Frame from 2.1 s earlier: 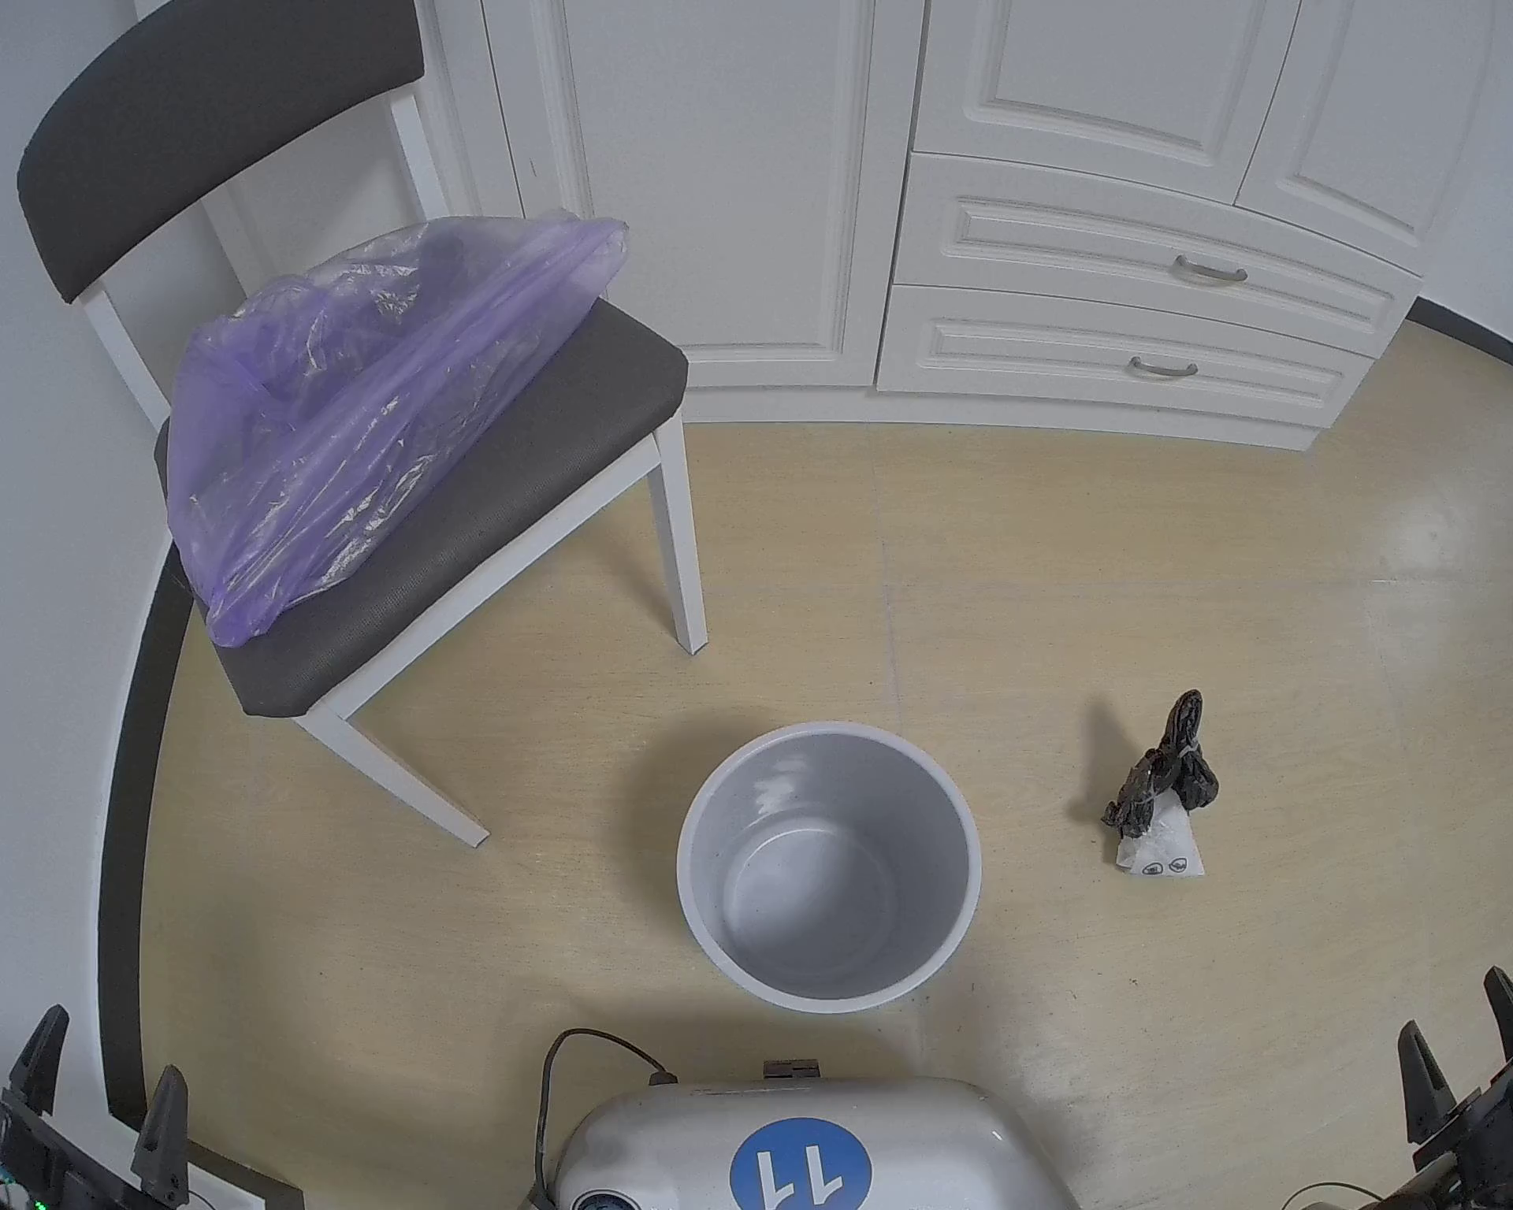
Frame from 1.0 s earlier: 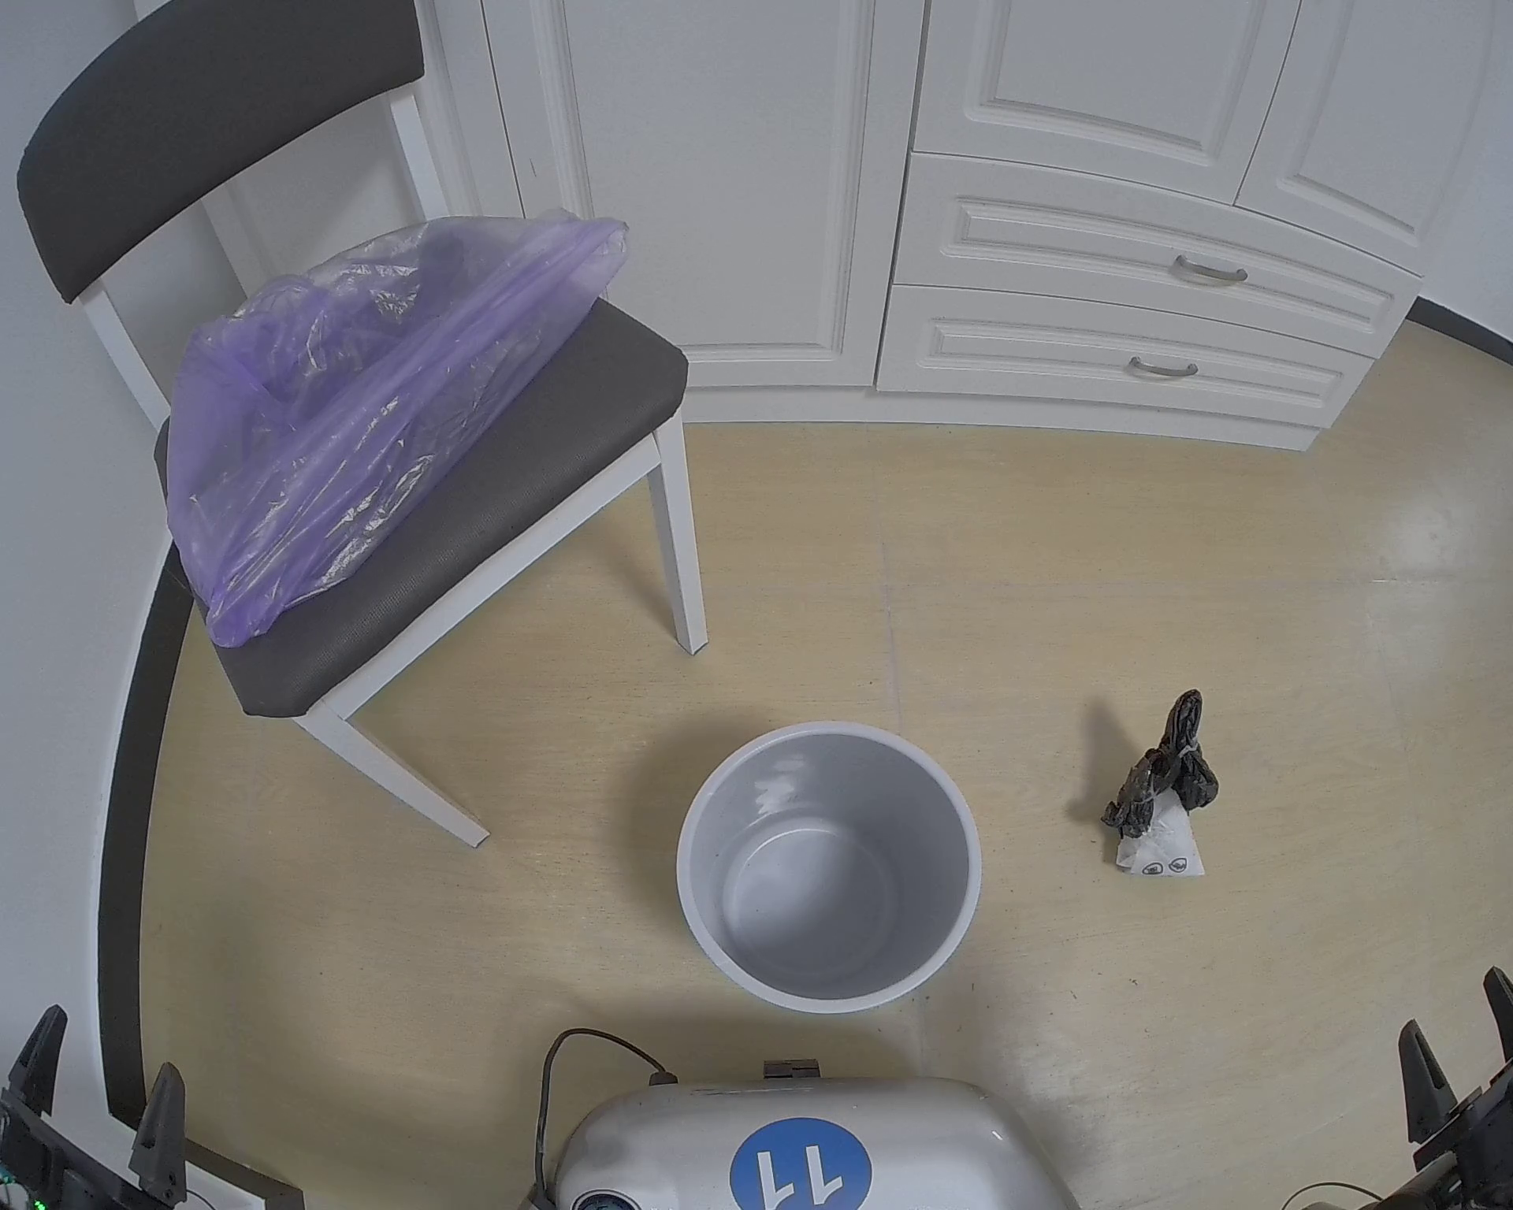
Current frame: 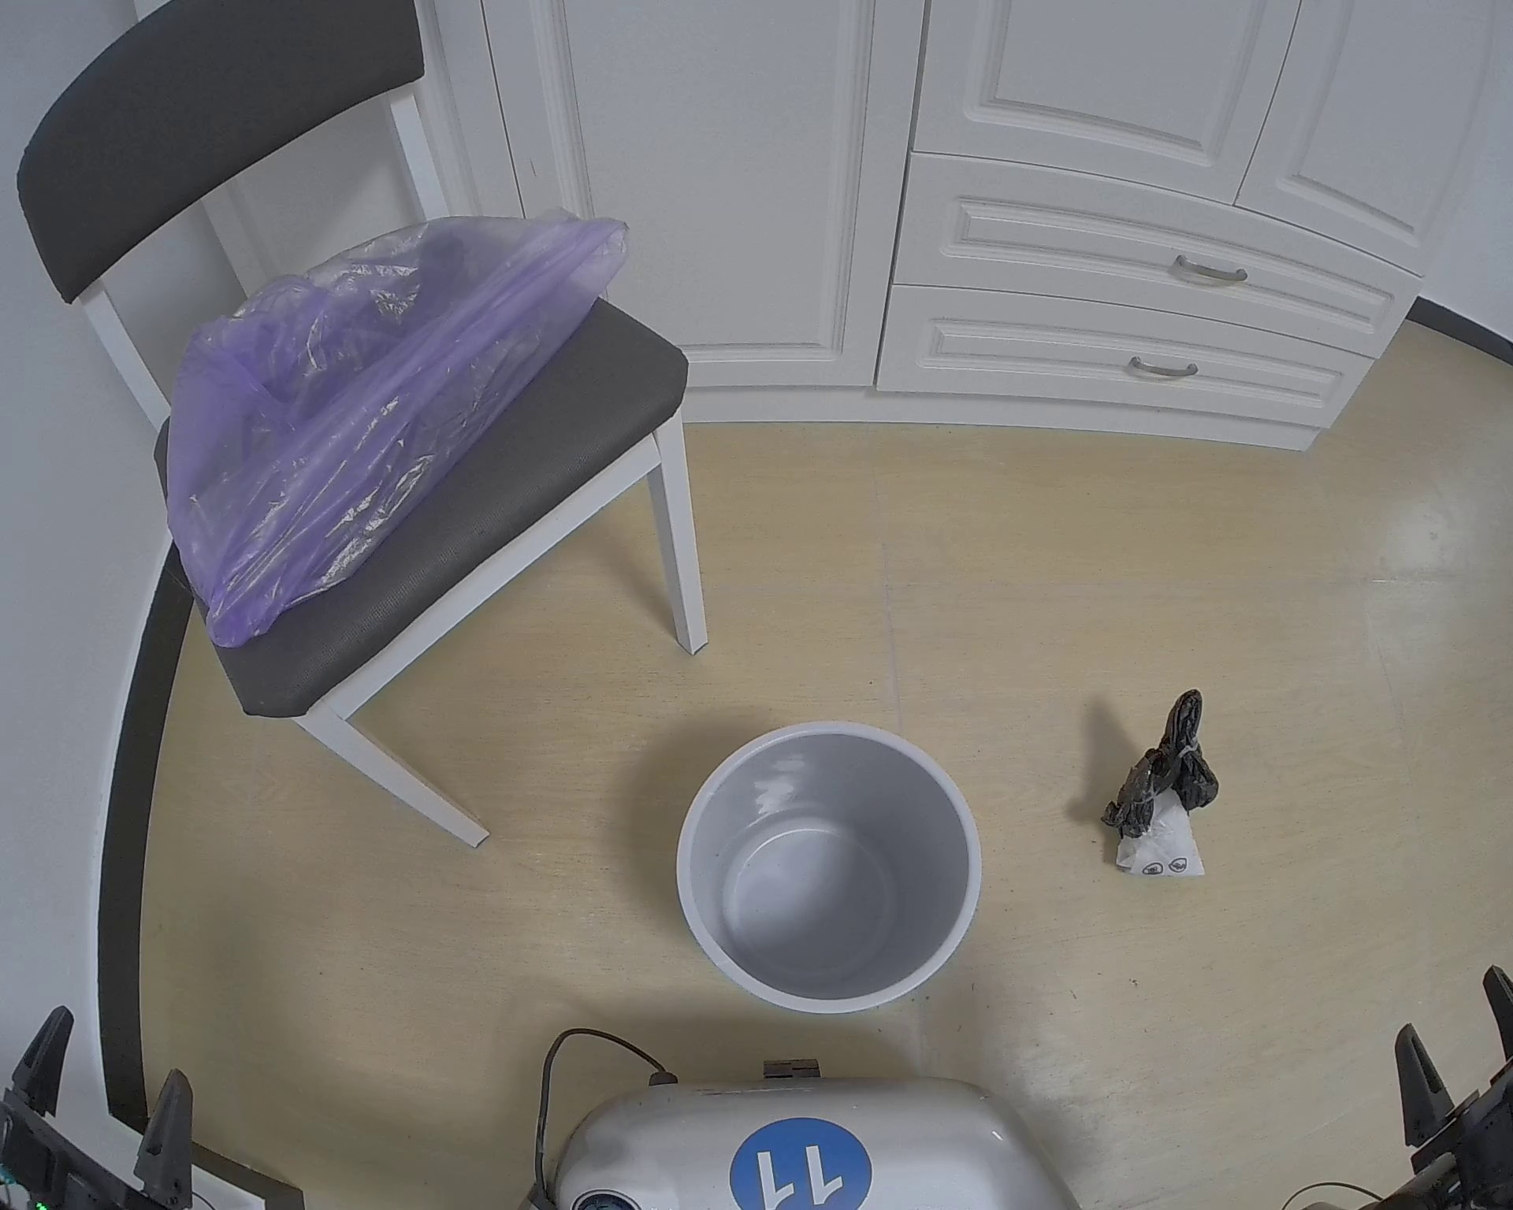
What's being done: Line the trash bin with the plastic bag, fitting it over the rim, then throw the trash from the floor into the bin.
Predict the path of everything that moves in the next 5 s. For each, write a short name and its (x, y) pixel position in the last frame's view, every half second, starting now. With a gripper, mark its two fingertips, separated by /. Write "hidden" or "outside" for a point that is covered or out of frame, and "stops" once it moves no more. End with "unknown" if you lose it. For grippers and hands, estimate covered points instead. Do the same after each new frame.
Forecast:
robot's left gripper: (73, 1019)/(182, 1078) (72, 1019)/(180, 1077) (70, 1016)/(184, 1079) (70, 1016)/(183, 1079) (69, 1016)/(180, 1077) outside/(68, 996) outside/(95, 947) (42, 751)/(154, 776) (117, 673)/(239, 698) (135, 642)/(253, 655) (146, 636)/(265, 653)
robot's right gripper: (1406, 1031)/(1488, 976) (1407, 1030)/(1488, 977) (1406, 1032)/(1488, 976) (1406, 1031)/(1488, 976) (1406, 1031)/(1489, 974) (1446, 995)/outside (1484, 916)/outside (1443, 666)/(1509, 674) (1402, 662)/(1475, 673) stops

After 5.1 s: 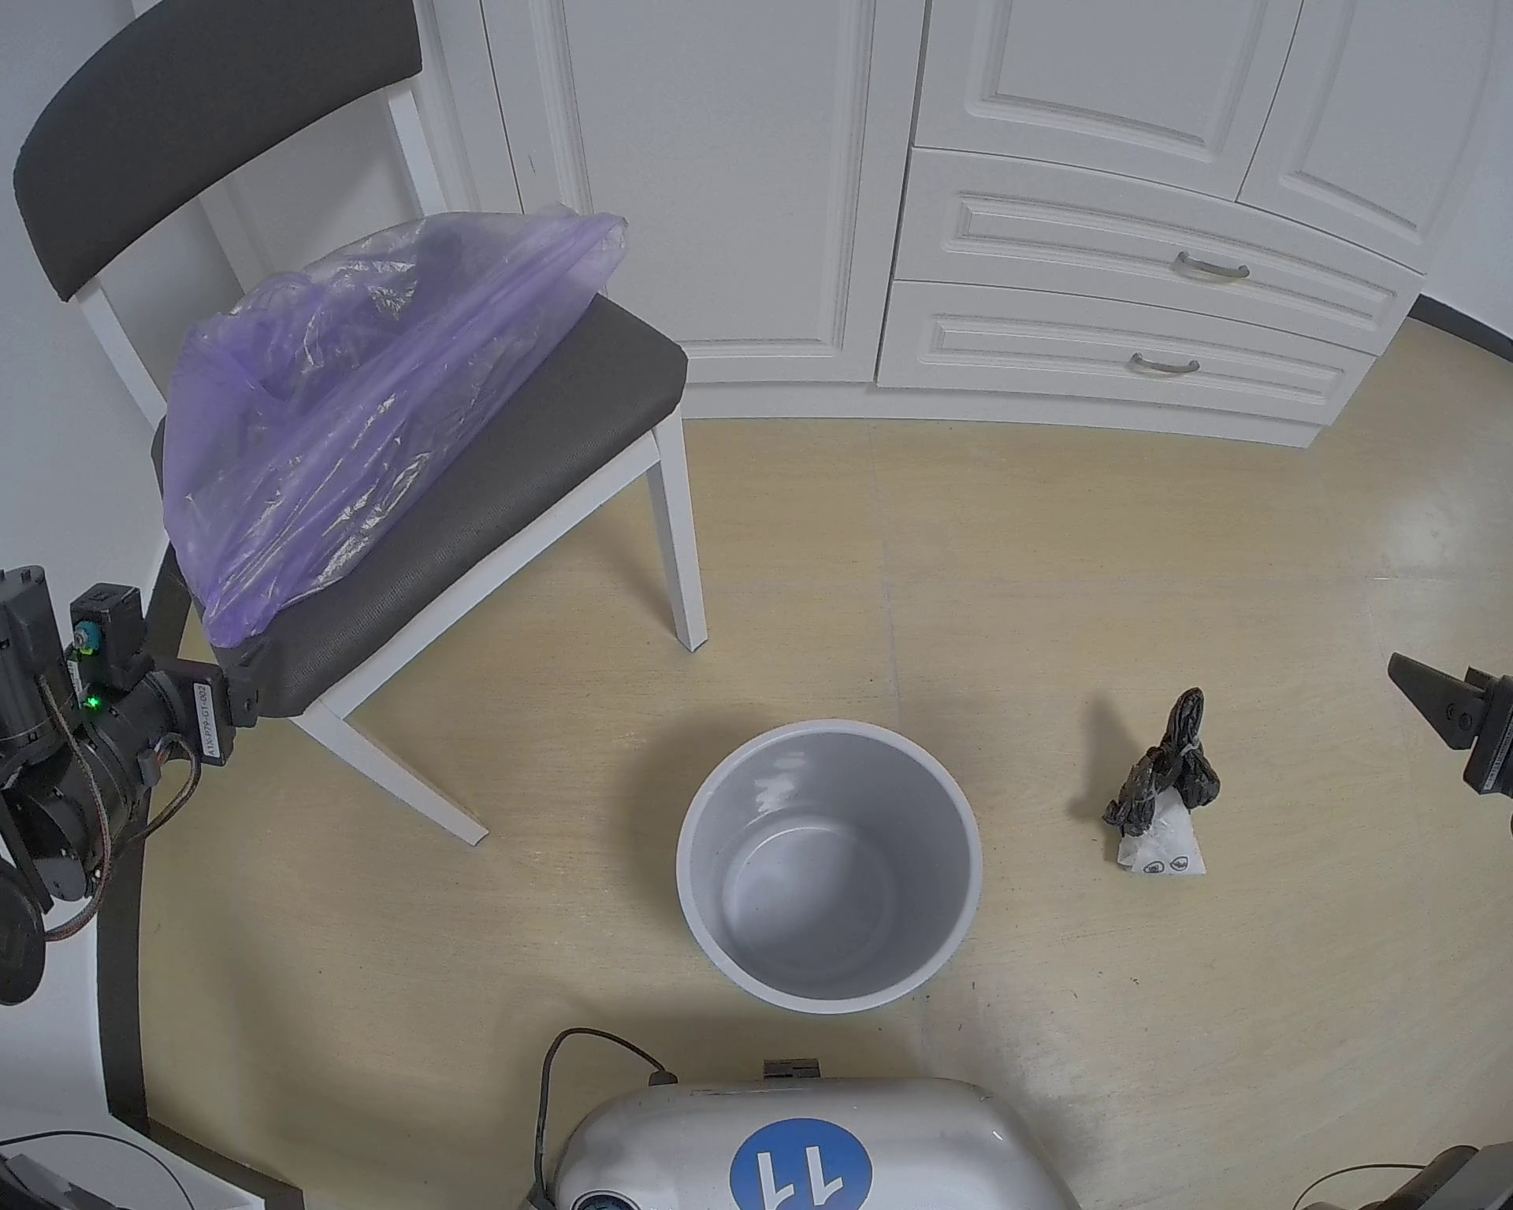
purple plastic bag: (371, 399) (366, 399) (366, 399) (366, 399) (366, 397) (357, 387) (352, 384) stops
robot's left gripper: (146, 635)/(264, 652) (110, 652)/(223, 663) (82, 673)/(188, 682) (114, 636)/(226, 654) (122, 582)/(236, 587) (56, 540)/(159, 513) (96, 595)/(206, 583) (88, 620)/(196, 610) (59, 564)/(158, 536) (78, 558)/(173, 520) (100, 568)/(181, 534)
robot's right gripper: (1396, 664)/(1468, 678) (1393, 668)/(1465, 679) (1389, 669)/(1459, 683) (1389, 667)/(1459, 680) (1388, 663)/(1458, 677) (1395, 646)/(1464, 662) (1399, 644)/(1467, 660) (1400, 643)/(1468, 659) (1406, 634)/(1471, 655) stops

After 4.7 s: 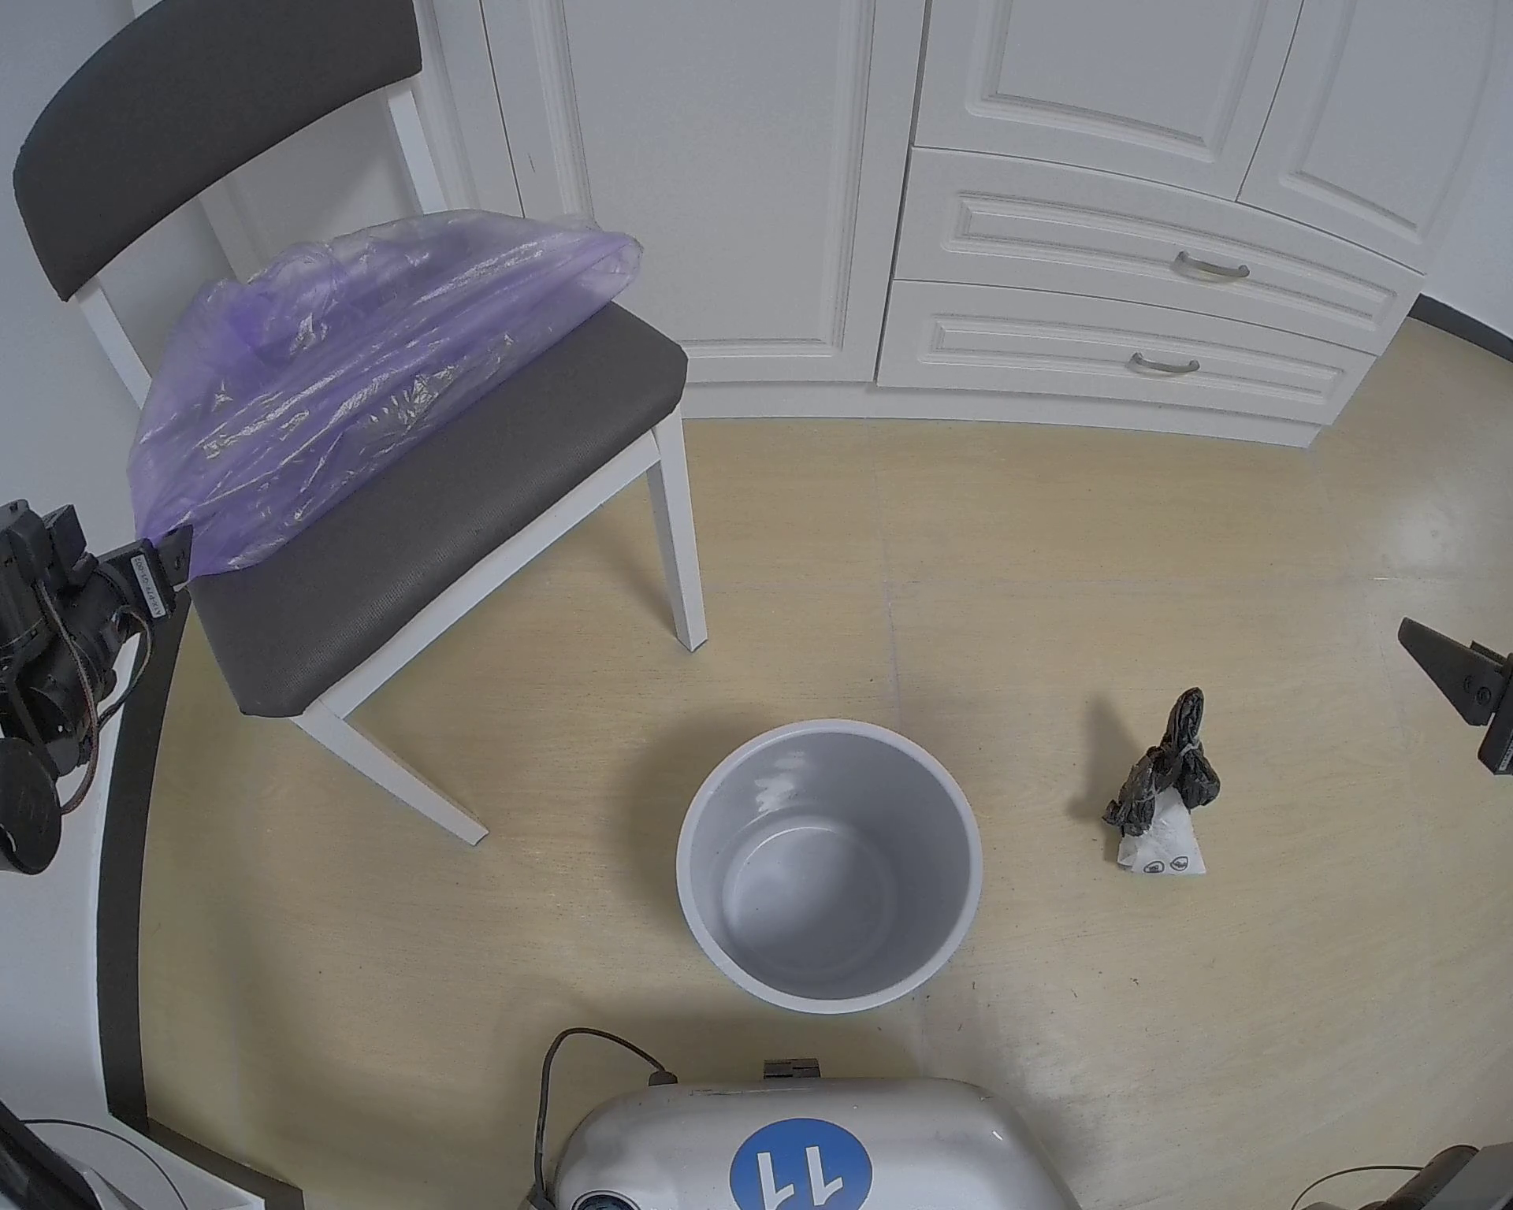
purple plastic bag: (357, 371) (357, 376) (355, 385) (370, 395) (402, 396) (421, 395) (445, 395) (461, 409) (479, 418) (496, 425) (496, 449)
robot's left gripper: (89, 567)/(182, 530) (142, 549)/(159, 542) (150, 542)/(155, 540) (182, 530)/(188, 529) (292, 491)/(299, 489) (292, 465)/(300, 464) (307, 452)/(315, 451) (318, 463)/(328, 463) (319, 452)/(328, 453) (315, 449)/(323, 449) (292, 418)/(300, 418)
robot's right gripper: (1407, 630)/(1472, 651) (1406, 628)/(1468, 652) (1411, 661)/(1475, 665) (1407, 674)/(1473, 678) (1404, 658)/(1474, 660) (1364, 627)/(1449, 633) (1335, 660)/(1424, 655) (1317, 681)/(1409, 671) (1306, 697)/(1399, 682) (1298, 711)/(1392, 693) (1189, 694)/(1293, 672)

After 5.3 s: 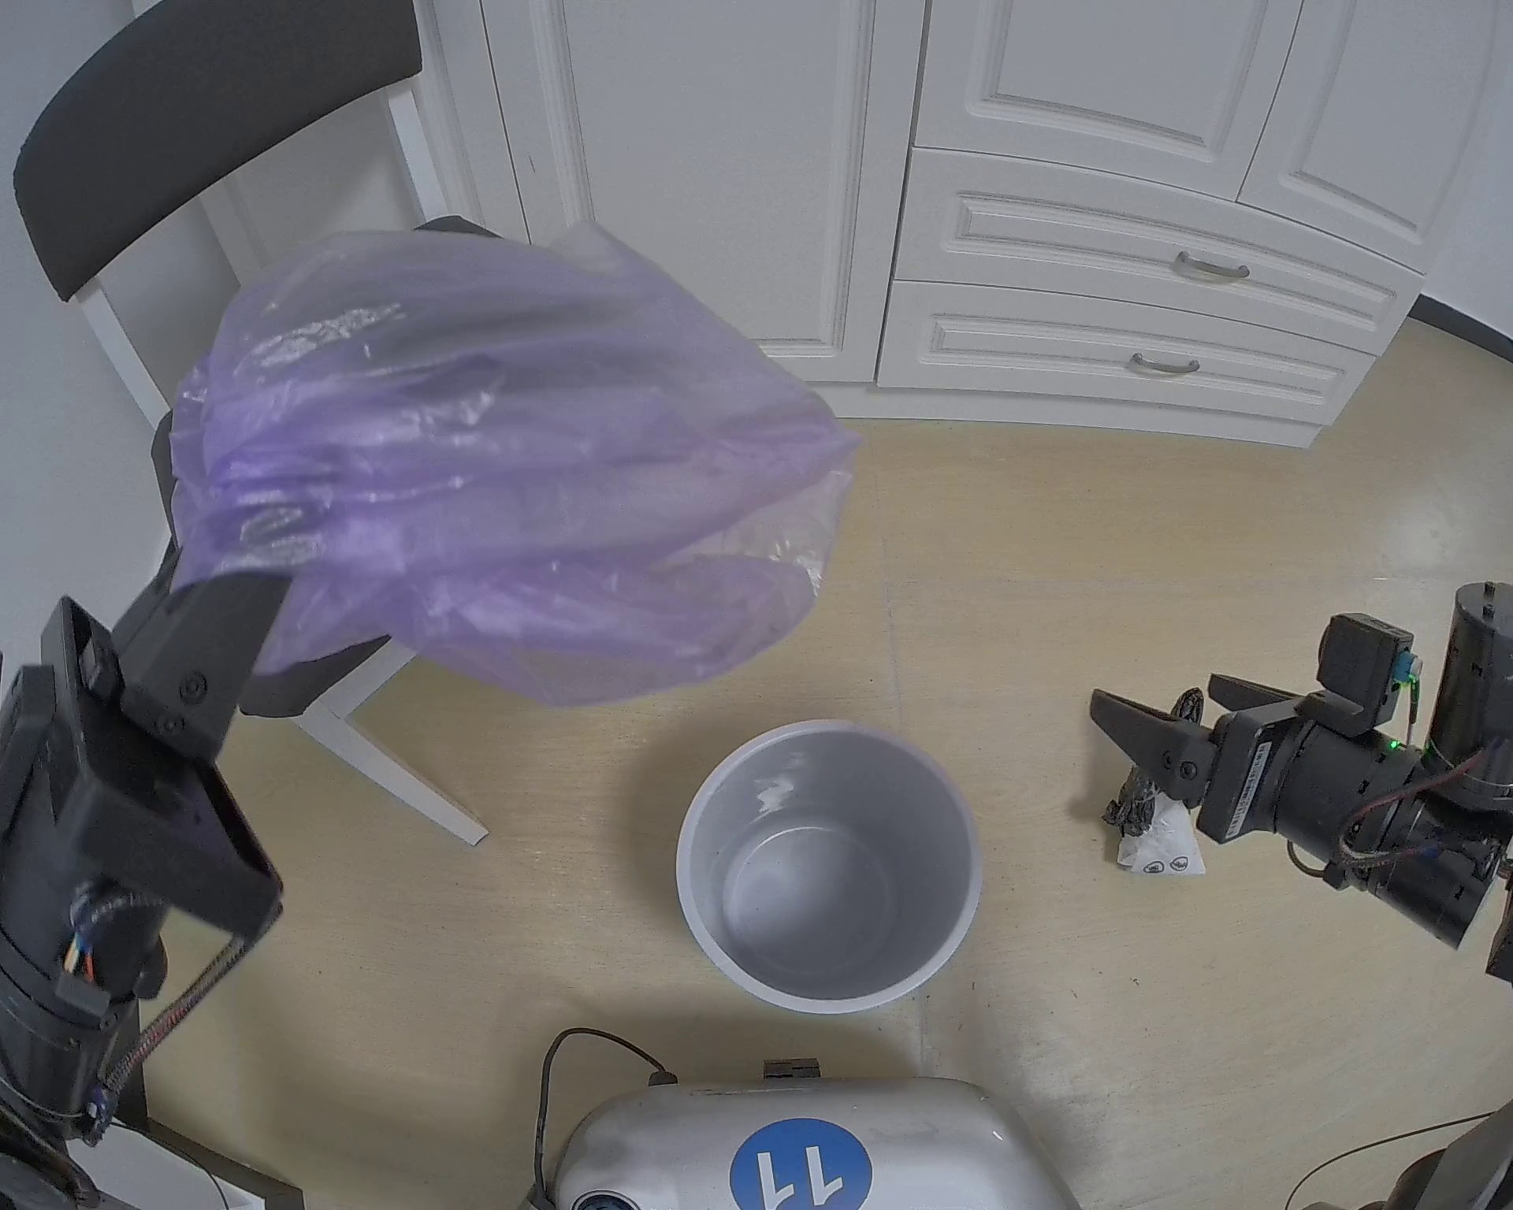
purple plastic bag: (496, 463) (585, 613) (561, 667) (521, 662) (515, 637) (519, 613) (520, 645) (516, 673) (567, 680) (713, 729) (820, 789)
robot's left gripper: (330, 468)/(337, 471) (308, 575)/(312, 584) (228, 568)/(228, 578) (131, 479)/(125, 485) (134, 487)/(128, 494) (144, 499)/(139, 506) (158, 513)/(153, 521) (159, 508)/(154, 515) (187, 544)/(182, 552) (356, 652)/(358, 661) (533, 705)/(543, 708)
robot's right gripper: (1099, 703)/(1211, 686) (1011, 733)/(1133, 715) (1007, 745)/(1121, 738) (1015, 764)/(1106, 772) (1006, 746)/(1072, 755) (1021, 729)/(1025, 730) (977, 737)/(1058, 752) (946, 774)/(1035, 783) (1003, 738)/(1008, 739) (1078, 765)/(1083, 765) (1157, 671)/(1162, 673)

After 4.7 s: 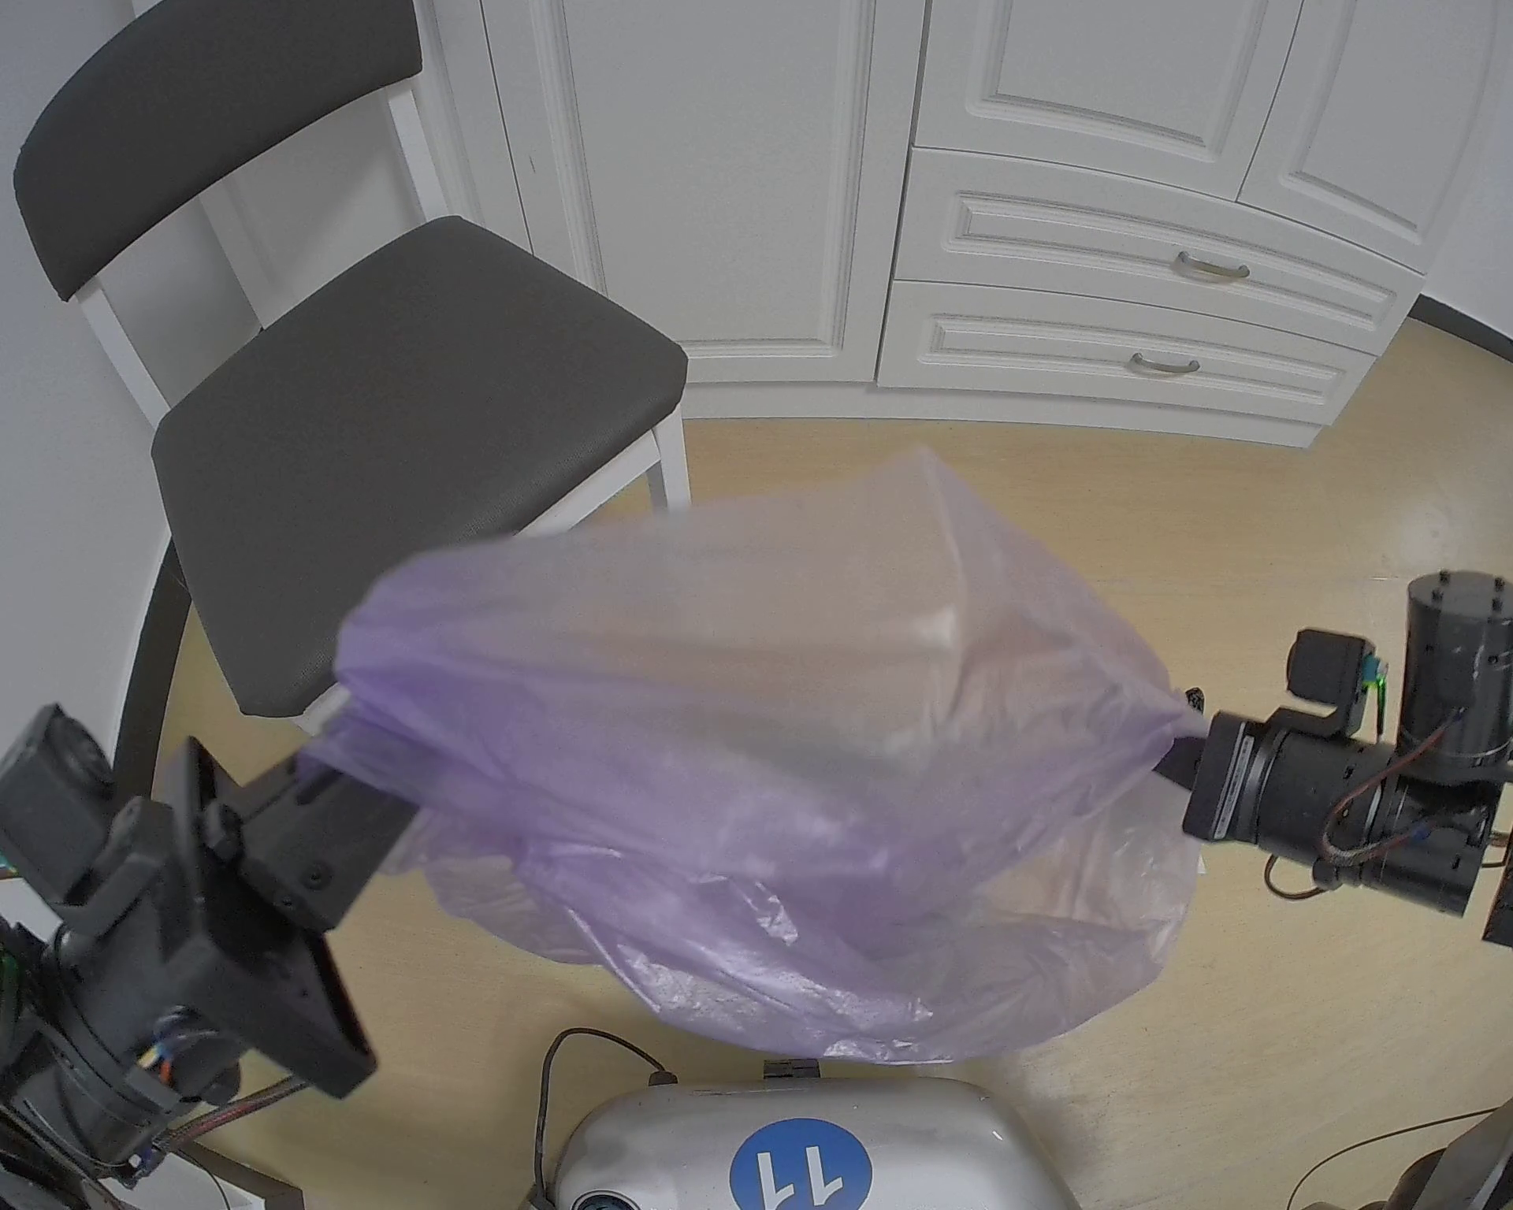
purple plastic bag: (792, 761) (839, 808) (869, 796) (886, 845) (878, 865) (867, 854) (856, 837) (846, 820) (843, 820) (868, 814) (918, 830)
robot's left gripper: (474, 693)/(481, 700) (536, 684)/(546, 687) (532, 685)/(543, 686) (576, 748)/(586, 751) (546, 755)/(555, 760) (500, 729)/(507, 732) (488, 746)/(495, 750) (486, 776)/(493, 779) (485, 787)/(492, 791) (519, 766)/(526, 769) (686, 765)/(693, 771)
robot's right gripper: (1119, 739)/(1124, 739) (1161, 679)/(1166, 680) (1231, 689)/(1237, 688) (1249, 757)/(1256, 753) (1254, 776)/(1260, 772) (1271, 750)/(1276, 747) (1284, 770)/(1289, 767) (1287, 809)/(1292, 805) (1295, 828)/(1300, 824) (1292, 792)/(1297, 788) (1210, 704)/(1215, 699)

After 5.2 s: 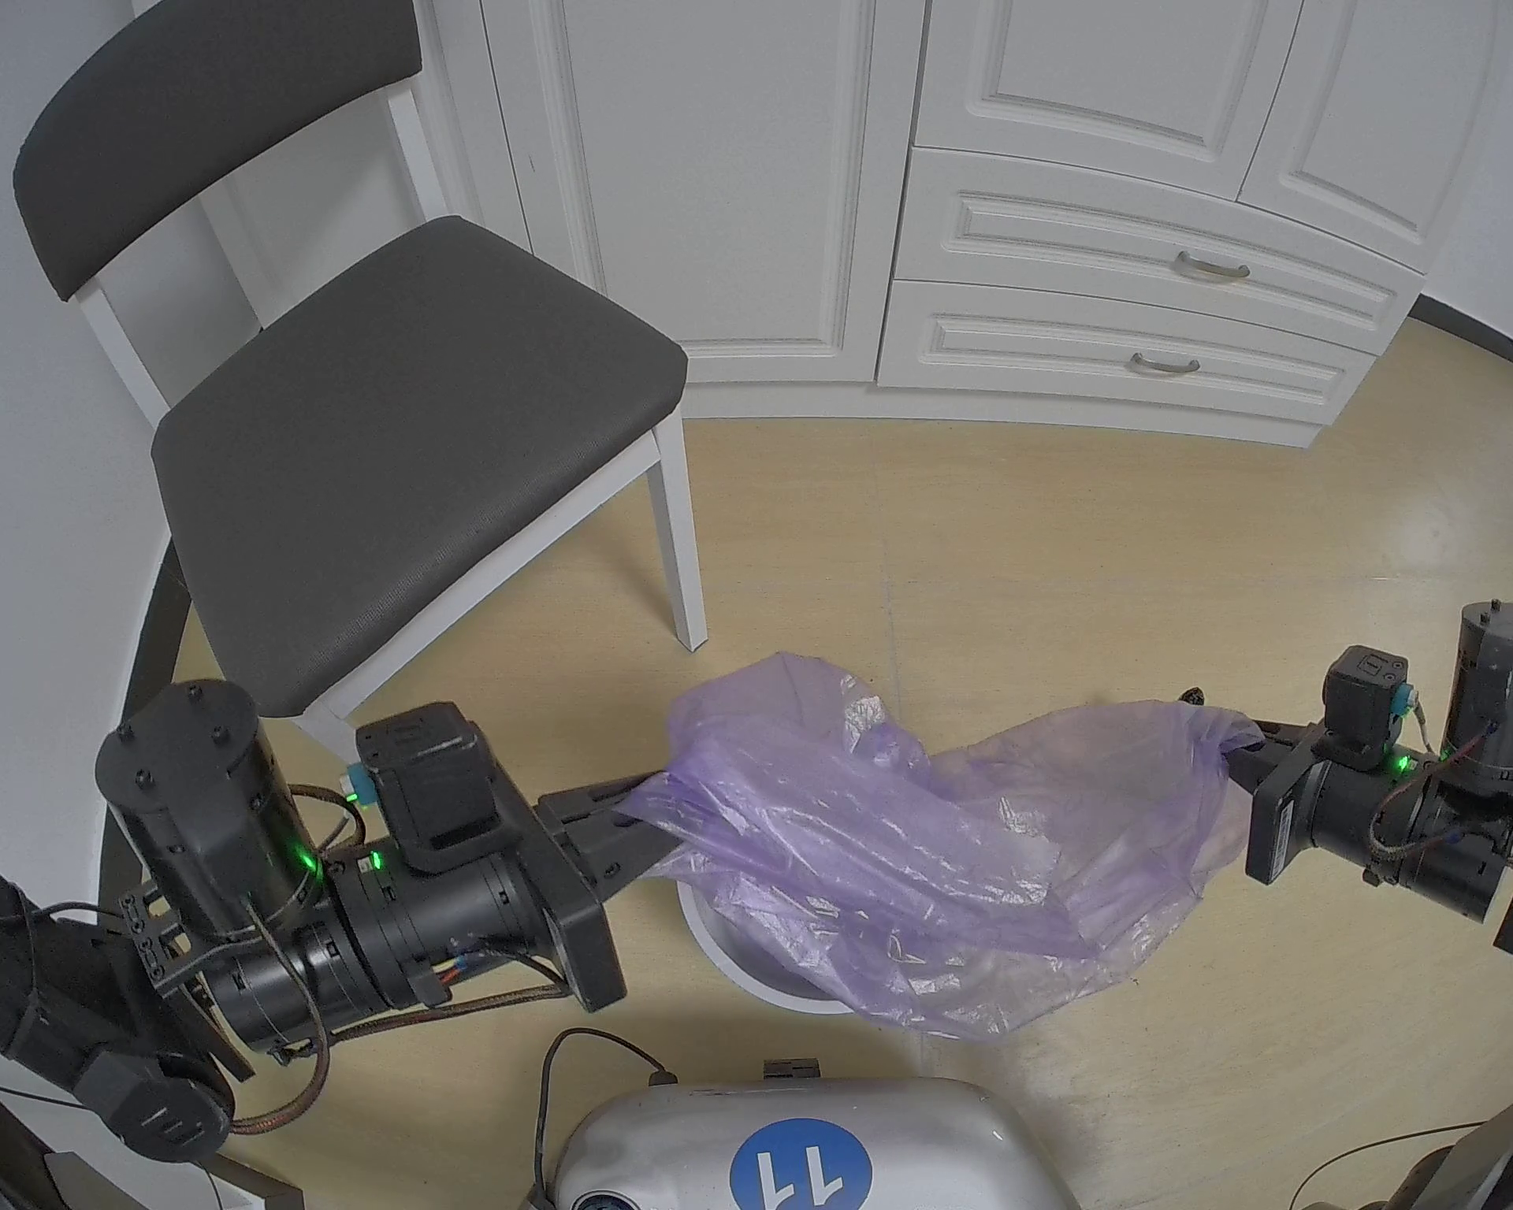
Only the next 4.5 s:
purple plastic bag: (934, 844) (951, 826) (975, 802) (974, 806) (965, 806) (917, 788) (879, 807) (875, 848) (878, 893) (869, 917)
robot's left gripper: (718, 787)/(726, 793) (732, 753)/(740, 757) (753, 778)/(762, 782) (790, 761)/(799, 764) (811, 745)/(821, 748) (787, 741)/(795, 743) (766, 800)/(774, 803) (754, 808)/(762, 812) (774, 839)/(783, 842) (763, 841)/(771, 843)
robot's right gripper: (1195, 734)/(1200, 730) (1174, 688)/(1179, 685) (1184, 672)/(1188, 670) (1130, 701)/(1135, 698) (1076, 706)/(1082, 705) (994, 713)/(1000, 714) (930, 790)/(936, 790) (921, 831)/(928, 831) (925, 872)/(932, 871) (905, 877)/(911, 877)

